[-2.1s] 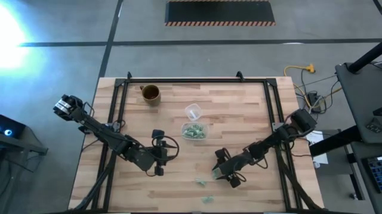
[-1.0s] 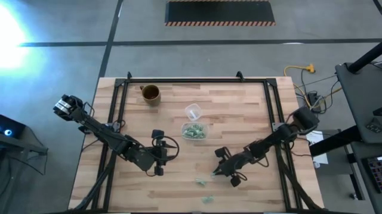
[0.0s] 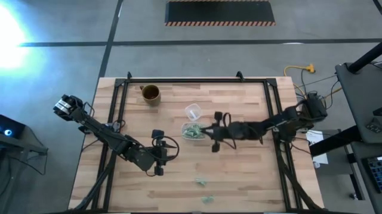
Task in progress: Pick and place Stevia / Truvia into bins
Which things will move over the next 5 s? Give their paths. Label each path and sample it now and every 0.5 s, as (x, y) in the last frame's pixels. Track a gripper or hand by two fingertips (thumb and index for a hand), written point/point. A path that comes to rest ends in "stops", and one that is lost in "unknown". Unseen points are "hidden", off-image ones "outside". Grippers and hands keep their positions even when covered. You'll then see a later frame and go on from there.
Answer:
robot's left gripper: (176, 147)/(176, 154) (176, 147)/(176, 154) (176, 147)/(176, 154) (176, 147)/(176, 154) (178, 149)/(178, 156) (186, 170)/(184, 177) (195, 177)/(193, 183) (201, 179)/(198, 185) (200, 177)/(198, 183) stops
robot's right gripper: (200, 130)/(200, 130) (197, 128)/(197, 128) (197, 128)/(197, 127) (198, 130)/(199, 126) (201, 134)/(201, 127) (213, 150)/(211, 143) (220, 160)/(218, 155) stops

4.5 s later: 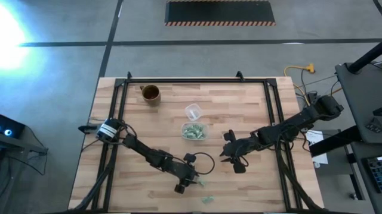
green sweetener packet: (201, 182) (202, 180) (202, 177) (203, 174) (199, 150) (197, 130) (193, 129) stops
robot's left gripper: (198, 177)/(197, 182) (199, 178)/(198, 180) (199, 177)/(199, 178) (201, 172)/(201, 172) (197, 149)/(197, 150) (192, 128)/(192, 128) (189, 126)/(189, 126) (186, 123)/(187, 126) (185, 136)/(185, 142) (182, 159)/(181, 165) (181, 161)/(181, 167)
robot's right gripper: (221, 161)/(220, 157) (221, 161)/(220, 157) (221, 161)/(221, 157) (222, 161)/(221, 157) (222, 160)/(221, 157) (221, 160)/(221, 157) (221, 160)/(221, 157) (221, 160)/(221, 158) (218, 169)/(216, 165) (216, 187)/(214, 184) (216, 208)/(213, 205)

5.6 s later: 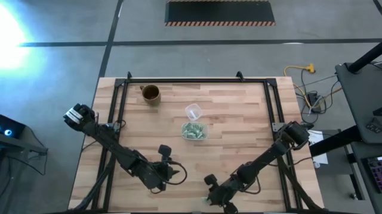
green sweetener packet: (207, 200) (207, 200) (207, 199) (208, 197) (204, 177) (200, 153) (199, 143) (197, 133) (196, 127) stops
robot's left gripper: (180, 164)/(180, 170) (180, 164)/(179, 170) (180, 164)/(179, 170) (180, 164)/(179, 170) (180, 164)/(179, 170) (180, 163)/(179, 169) (180, 163)/(179, 169) (180, 163)/(179, 169) (180, 163)/(179, 169) (182, 162)/(181, 168) (181, 143)/(181, 149)
robot's right gripper: (209, 205)/(207, 201) (209, 201)/(208, 197) (210, 200)/(209, 197) (210, 198)/(210, 198) (208, 182)/(208, 182) (200, 142)/(200, 142) (200, 127)/(200, 127) (201, 127)/(201, 127) (200, 128)/(200, 126) (198, 128)/(199, 123) (201, 133)/(201, 128)

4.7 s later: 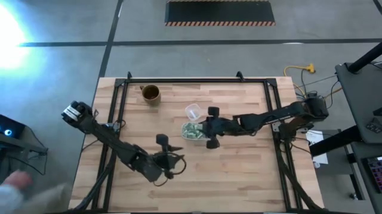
human hand: (22, 172)/(30, 178) (65, 112)/(71, 119) (103, 66)/(104, 73) (139, 40)/(137, 48) (181, 13)/(179, 20) (220, 4)/(218, 10) outside outside outside outside outside
robot's left gripper: (183, 149)/(183, 155) (182, 147)/(181, 153) (172, 126)/(172, 133) (154, 123)/(154, 130) (141, 125)/(140, 131) (140, 124)/(139, 131) (141, 118)/(141, 124) (144, 119)/(144, 125) stops
robot's right gripper: (199, 129)/(199, 124) (203, 134)/(203, 129) (210, 136)/(210, 131) (227, 133)/(227, 128) (238, 132)/(237, 128) (239, 131)/(239, 127) (240, 130)/(240, 126) (242, 131)/(241, 128) (247, 130)/(247, 127) (249, 129)/(248, 126) (245, 125)/(245, 122)

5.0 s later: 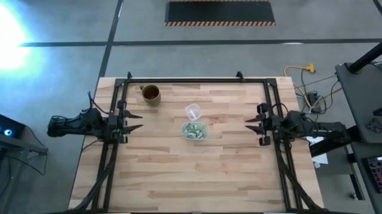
robot's left gripper: (144, 119)/(144, 125) (144, 119)/(145, 125) (147, 122)/(147, 128) (150, 123)/(150, 129) (150, 129)/(150, 135) (152, 130)/(151, 135) stops
robot's right gripper: (245, 125)/(245, 122) (244, 125)/(243, 122) (243, 127)/(243, 124) (243, 127)/(243, 124) (242, 127)/(242, 124) (242, 128)/(241, 125) (242, 128)/(241, 125) (242, 128)/(241, 125) (241, 125)/(241, 122) (241, 117)/(242, 115) (241, 121)/(241, 119)

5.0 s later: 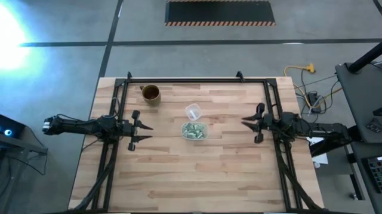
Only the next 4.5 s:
robot's right gripper: (241, 121)/(241, 119) (241, 128)/(241, 126) (239, 131)/(239, 128) (249, 144)/(248, 141) (248, 143)/(247, 141) (243, 133)/(242, 131) stops

